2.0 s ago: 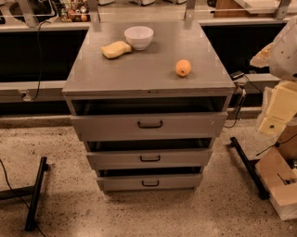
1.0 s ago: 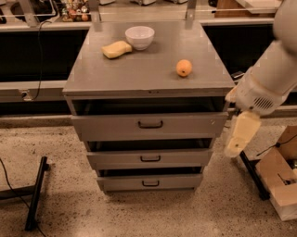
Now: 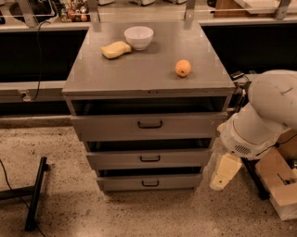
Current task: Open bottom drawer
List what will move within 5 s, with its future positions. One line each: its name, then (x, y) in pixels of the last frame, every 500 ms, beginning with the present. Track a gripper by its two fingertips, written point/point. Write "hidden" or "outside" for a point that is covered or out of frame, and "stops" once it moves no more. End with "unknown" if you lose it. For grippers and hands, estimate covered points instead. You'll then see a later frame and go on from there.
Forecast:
robot gripper with yellow fingers: (217, 129)/(214, 188) (209, 141)/(204, 203) (208, 147)/(204, 208) (202, 155)/(202, 214) (197, 161)/(198, 218) (197, 161)/(197, 216) (199, 163)/(199, 213) (200, 167)/(201, 213) (196, 167)/(197, 213) (191, 167)/(192, 212) (188, 170)/(188, 213)

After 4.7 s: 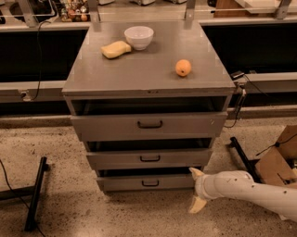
robot gripper with yellow fingers: (189, 168)/(190, 212) (187, 171)/(187, 214) (184, 174)/(185, 215) (181, 176)/(183, 216) (181, 175)/(183, 215) (183, 173)/(185, 212) (182, 170)/(185, 207) (180, 168)/(184, 203) (181, 171)/(183, 200) (181, 172)/(182, 196) (180, 178)/(181, 198)

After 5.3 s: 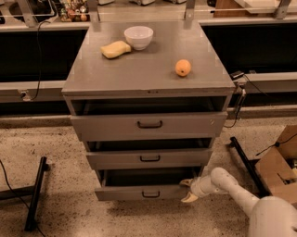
robot gripper with yellow fingers: (180, 183)/(181, 201) (179, 181)/(185, 211) (179, 177)/(187, 215) (178, 181)/(185, 217) (174, 188)/(178, 215) (175, 190)/(179, 215) (175, 192)/(182, 220) (175, 190)/(187, 224) (174, 187)/(186, 223) (173, 184)/(184, 221) (172, 181)/(181, 219)

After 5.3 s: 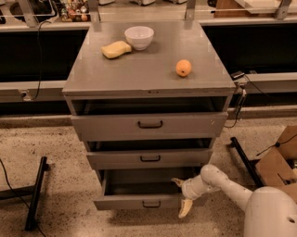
robot gripper with yellow fingers: (171, 180)/(180, 217) (171, 177)/(180, 215) (172, 175)/(180, 213) (172, 175)/(178, 208) (172, 180)/(174, 197) (174, 184)/(174, 190) (174, 185)/(174, 187) (175, 185)/(175, 187) (176, 184)/(177, 187) (178, 184)/(178, 187) (180, 186)/(181, 189)

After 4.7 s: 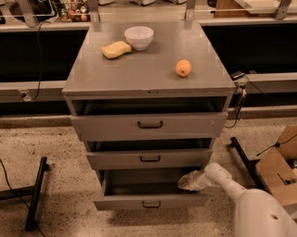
gray drawer with black handle: (150, 190) (150, 191) (150, 192) (151, 194) (151, 196) (151, 197) (152, 199) (152, 201) (152, 203) stops
robot gripper with yellow fingers: (178, 184)/(179, 187) (181, 187)/(182, 190) (184, 190)/(185, 193) (187, 194)/(188, 197) (187, 199)/(188, 201) (184, 202)/(185, 204) (179, 206)/(181, 209) (180, 210)/(182, 213) (181, 213)/(183, 216) (184, 217)/(186, 220) (191, 219)/(194, 223)

